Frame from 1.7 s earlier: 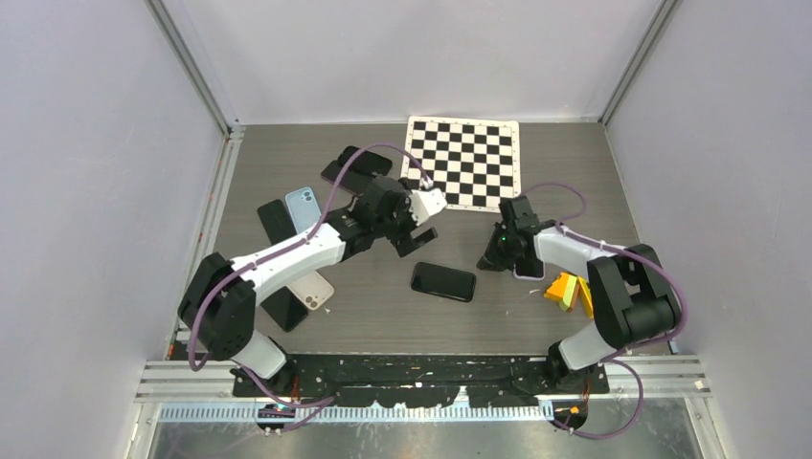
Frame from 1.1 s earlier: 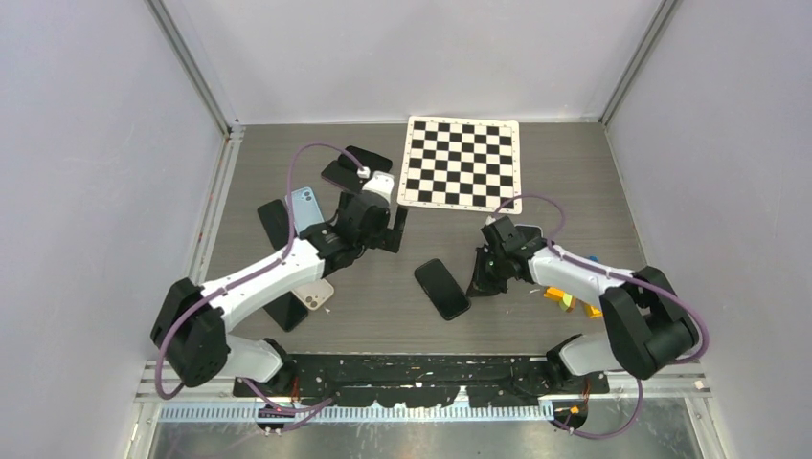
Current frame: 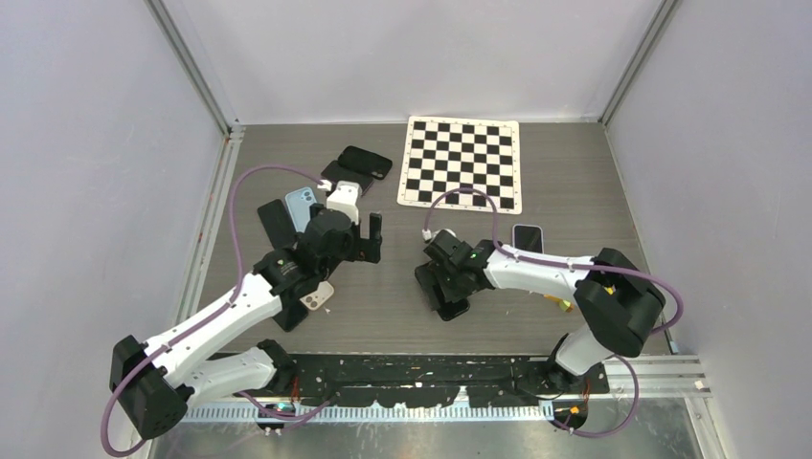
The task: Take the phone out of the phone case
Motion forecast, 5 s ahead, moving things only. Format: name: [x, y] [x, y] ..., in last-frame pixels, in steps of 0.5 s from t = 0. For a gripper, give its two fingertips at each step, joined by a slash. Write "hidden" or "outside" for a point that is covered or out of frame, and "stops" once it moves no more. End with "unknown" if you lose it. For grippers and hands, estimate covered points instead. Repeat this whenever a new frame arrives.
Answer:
black smartphone: [441, 289] [432, 280] [422, 272] [413, 264] [409, 263] [392, 254] [387, 228] [383, 204] [374, 198] stops
black phone case: [441, 289] [432, 280] [422, 272] [413, 264] [409, 263] [392, 254] [387, 228] [383, 204] [374, 198] stops
robot's left gripper: [342, 230]/[380, 236] [344, 235]/[382, 240] [367, 244]/[400, 239] [397, 243]/[414, 236] [409, 247]/[414, 244] [394, 237]/[396, 236] [392, 199]/[394, 199] [379, 182]/[380, 181] [370, 175]/[370, 173] stops
robot's right gripper: [433, 305]/[465, 291] [438, 304]/[463, 292] [424, 281]/[450, 270] [409, 283]/[432, 271] [403, 282]/[426, 269] [401, 271]/[429, 256] [395, 269]/[414, 255] [393, 255]/[402, 244] [387, 242]/[389, 238] [387, 238]/[390, 234] [384, 234]/[389, 230]

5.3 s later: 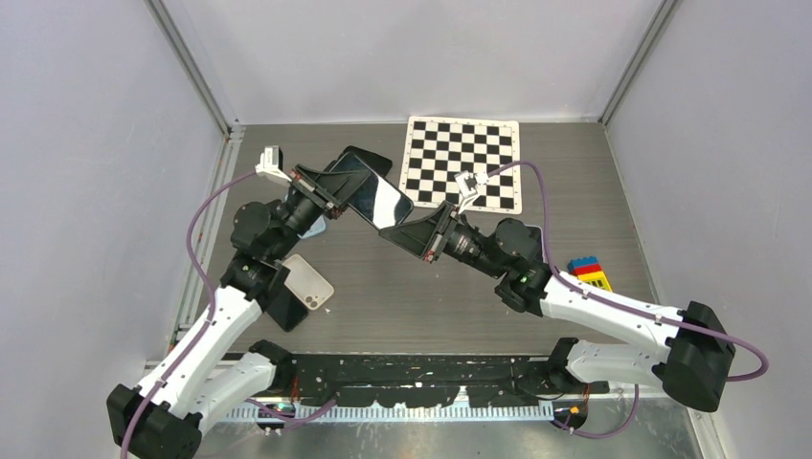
robot's right gripper: [383, 229]/[384, 229] [388, 227]/[390, 224] [395, 232]/[396, 231] [398, 252]/[413, 234] [388, 238]/[391, 235] [387, 233]/[390, 230] [386, 230]/[388, 228] [385, 225]/[389, 222] [390, 227]/[390, 227] [391, 237]/[403, 231] [415, 228]/[425, 220]

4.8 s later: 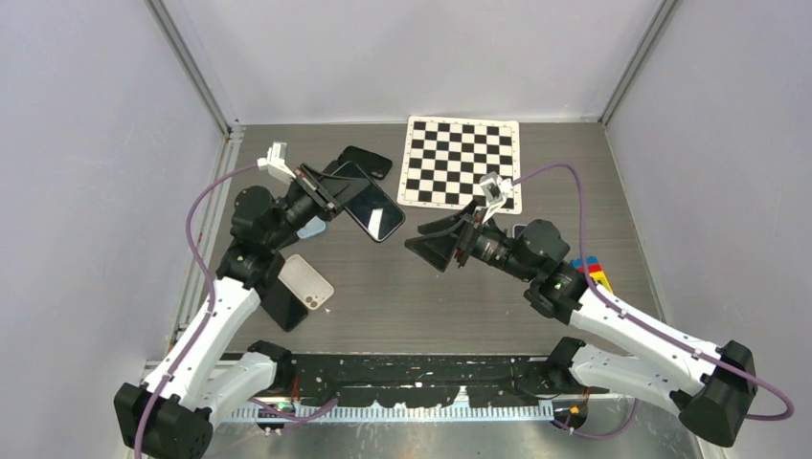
robot's left gripper: [366, 182]/[367, 180] [372, 185]/[373, 184] [374, 185]/[374, 183] [371, 181]/[372, 179] [367, 178]/[369, 177] [369, 180]/[370, 178] [373, 181]/[374, 179] [381, 180]/[381, 179] [384, 191]/[384, 190] [384, 187]/[384, 186] [384, 179]/[384, 178]
robot's right gripper: [408, 239]/[420, 225] [409, 229]/[416, 224] [406, 221]/[407, 220] [404, 217]/[404, 216] [405, 210]/[405, 209] [416, 210]/[417, 210] [425, 233]/[430, 233] [407, 254]/[412, 241] [399, 244]/[399, 241] [395, 240]/[396, 240] [396, 229]/[397, 229]

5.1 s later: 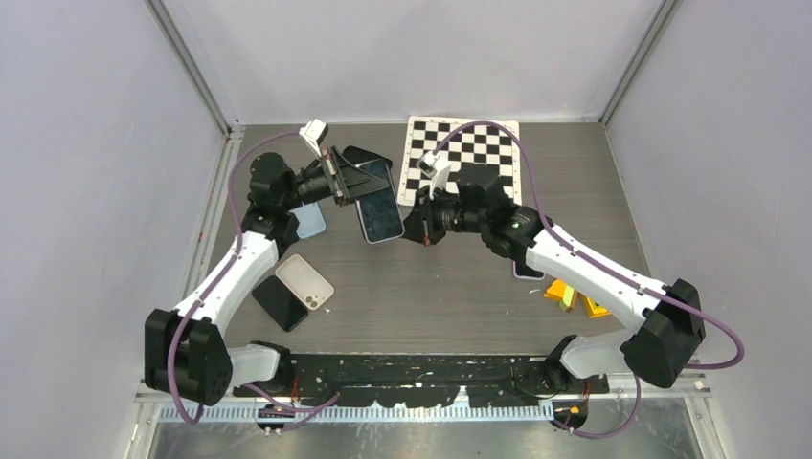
black smartphone: [377, 202] [379, 200] [379, 202] [378, 200] [376, 198] [377, 197] [384, 199] [384, 200] [391, 185] [396, 183] [408, 171]
black phone case: [377, 202] [379, 202] [379, 203] [378, 202] [376, 199] [377, 198] [384, 201] [384, 202] [391, 186] [396, 184] [408, 173]
robot's left gripper: [389, 184]/[389, 183] [388, 183]/[388, 181] [383, 185]/[383, 182] [382, 184]/[381, 181] [379, 184]/[378, 180] [379, 179]/[378, 176] [389, 184]/[389, 182] [397, 195]/[399, 188] [381, 211]/[393, 205] [382, 215]/[394, 209] [382, 215]/[390, 212]
robot's right gripper: [398, 230]/[398, 230] [410, 230]/[415, 225] [407, 235]/[418, 222] [396, 225]/[400, 223] [393, 218]/[397, 217] [397, 209]/[402, 211] [397, 206]/[400, 210] [393, 211]/[393, 212] [406, 196]/[406, 197] [406, 195]/[406, 197] [419, 183]/[418, 184]

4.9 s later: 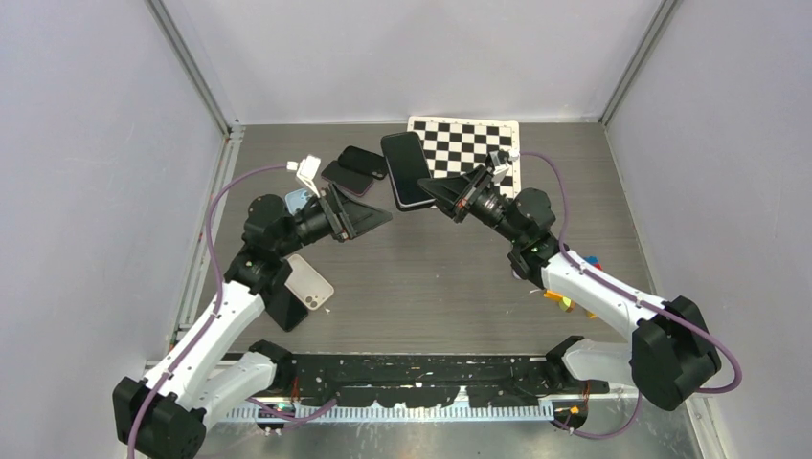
black smartphone: [409, 171] [405, 174] [402, 175] [397, 181] [387, 202] [397, 221] [403, 238] [389, 238] [385, 241] stops
black phone case: [409, 172] [405, 175] [402, 176] [396, 182] [357, 184] [358, 218] [360, 244] [362, 249] [357, 252] stops
robot's left gripper: [381, 215]/[390, 213] [388, 210]/[396, 207] [392, 209]/[397, 205] [392, 208]/[393, 207] [351, 208]/[353, 207] [348, 243]/[350, 243] [355, 261]/[356, 260] [337, 267]/[355, 260] [328, 250]/[357, 238] [325, 246]/[357, 235] [330, 243]/[363, 240]
robot's right gripper: [418, 183]/[418, 185] [417, 185]/[417, 187] [415, 188]/[414, 189] [407, 194]/[407, 195] [405, 214]/[405, 215] [409, 225]/[410, 226] [410, 248]/[411, 249] [397, 245]/[398, 246] [387, 248]/[392, 249] [390, 252]/[417, 255] [482, 223]/[518, 232]

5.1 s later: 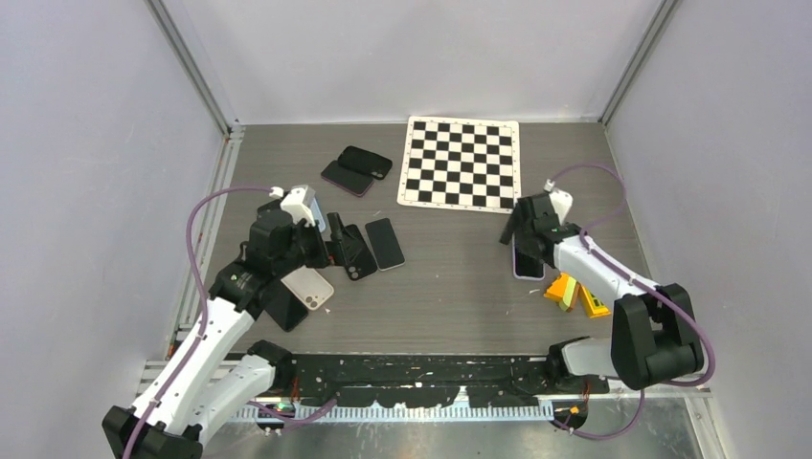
phone in lavender case: [528, 252] [528, 252] [521, 247] [515, 244] [497, 253] [461, 276] [459, 276] [457, 277] [458, 278] [454, 276] [447, 273]
robot's right gripper: [510, 239]/[545, 253] [517, 244]/[546, 265] [507, 236]/[536, 256] [503, 237]/[531, 252] [483, 248]/[511, 260] [449, 277]/[485, 282] [447, 283]/[482, 283] [447, 292]/[483, 288] [446, 292]/[481, 284] [447, 292]/[475, 286] [431, 279]/[458, 276]

